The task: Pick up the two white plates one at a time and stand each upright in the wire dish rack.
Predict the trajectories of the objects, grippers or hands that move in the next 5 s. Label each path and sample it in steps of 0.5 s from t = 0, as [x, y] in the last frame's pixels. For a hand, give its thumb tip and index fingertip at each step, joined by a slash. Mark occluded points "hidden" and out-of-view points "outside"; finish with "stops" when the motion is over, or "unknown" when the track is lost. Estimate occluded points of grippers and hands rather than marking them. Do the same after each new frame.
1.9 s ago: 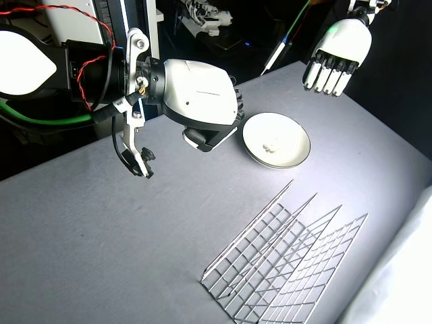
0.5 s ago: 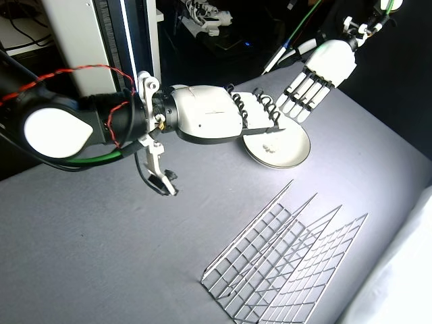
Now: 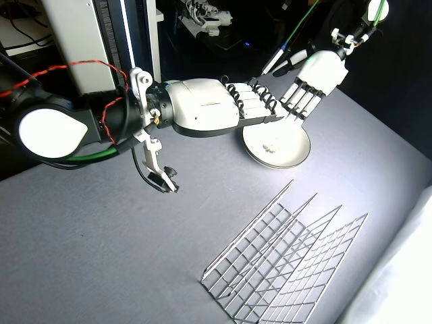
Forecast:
left robot hand: [209, 113]/[275, 99] [201, 118]/[271, 105] [203, 118]/[271, 105] [203, 118]/[267, 106] [208, 131]/[271, 116] [213, 149]/[272, 124] [223, 155]/[273, 128] [237, 154]/[275, 132] [251, 153]/[276, 136] [256, 149]/[272, 136] [258, 147]/[272, 134]
right robot hand: [274, 74]/[277, 111] [276, 85]/[278, 125] [275, 88]/[276, 128] [273, 90]/[274, 129] [263, 92]/[267, 129] [252, 95]/[259, 127] [248, 96]/[256, 126] [248, 95]/[256, 126] [248, 95]/[256, 126] [249, 94]/[257, 125] [262, 93]/[274, 129]

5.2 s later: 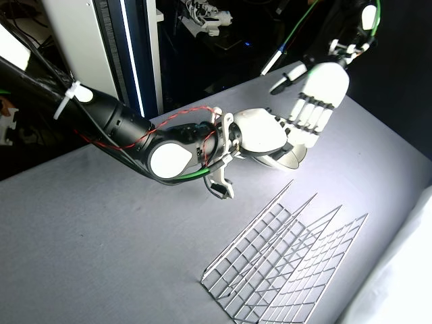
white plate: [269, 140] [273, 138] [279, 132] [294, 126] [308, 131] [312, 152] [306, 181] [310, 194] [310, 215] [291, 248] [277, 265]
left robot hand: [259, 147]/[274, 134] [263, 138]/[284, 126] [266, 131]/[293, 118] [281, 118]/[310, 111] [295, 120]/[325, 118] [299, 142]/[329, 144] [293, 171]/[326, 177] [297, 183]/[331, 191] [296, 205]/[330, 214] [276, 240]/[310, 251] [259, 258]/[293, 267]
right robot hand: [271, 93]/[285, 132] [285, 86]/[298, 127] [292, 78]/[308, 123] [289, 80]/[304, 123] [281, 84]/[294, 127] [276, 87]/[289, 130] [274, 91]/[285, 132] [274, 95]/[283, 135] [276, 96]/[285, 137] stops

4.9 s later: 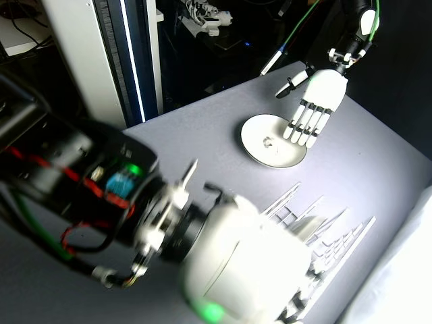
white plate: [278, 263] [273, 273] stops
white plate: [273, 141] [273, 141] [273, 141] hidden [283, 140] [283, 141] [282, 141] [282, 141] [281, 142] [279, 139] [276, 139]
left robot hand: [260, 257]/[294, 266] [257, 262]/[290, 273] [255, 253]/[348, 283] [268, 192]/[373, 159] [241, 157]/[320, 119] [239, 152]/[298, 117] [243, 152]/[288, 120] [251, 155]/[287, 127] [259, 158]/[286, 135] [266, 149]/[282, 133] [265, 144]/[283, 132]
right robot hand: [277, 97]/[286, 138] [277, 97]/[286, 138] [277, 97]/[286, 138] [275, 98]/[286, 138] [272, 97]/[283, 138] [271, 97]/[283, 138] [270, 97]/[283, 138] [271, 97]/[283, 138] [271, 97]/[283, 138] [272, 98]/[284, 138] [285, 95]/[299, 138]

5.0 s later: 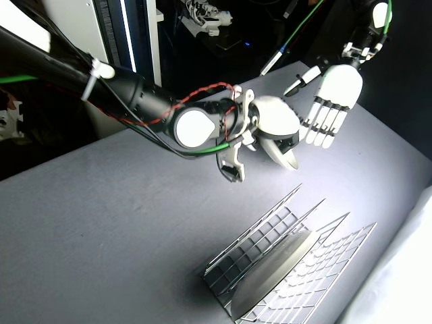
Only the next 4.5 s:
white plate: [274, 275] [274, 275] [274, 275] [274, 275] [274, 275] [274, 275] [272, 276] [267, 282] [258, 288] [258, 288]
white plate: [276, 139] [278, 136] [290, 125] [307, 129] [323, 150] [316, 179] [302, 199] [298, 208] stops
left robot hand: [265, 144]/[283, 132] [268, 132]/[290, 124] [279, 118]/[302, 113] [295, 119]/[321, 117] [311, 138]/[338, 141] [303, 167]/[331, 172] [288, 189]/[318, 193] [282, 198]/[315, 204] [278, 199]/[356, 198] [282, 169]/[370, 135]
right robot hand: [285, 95]/[299, 138] [298, 86]/[317, 132] [311, 82]/[330, 131] [311, 83]/[331, 131] [307, 84]/[328, 131] [303, 86]/[326, 131] [303, 88]/[325, 132] [301, 88]/[323, 132] [300, 88]/[322, 132] [296, 85]/[317, 128]

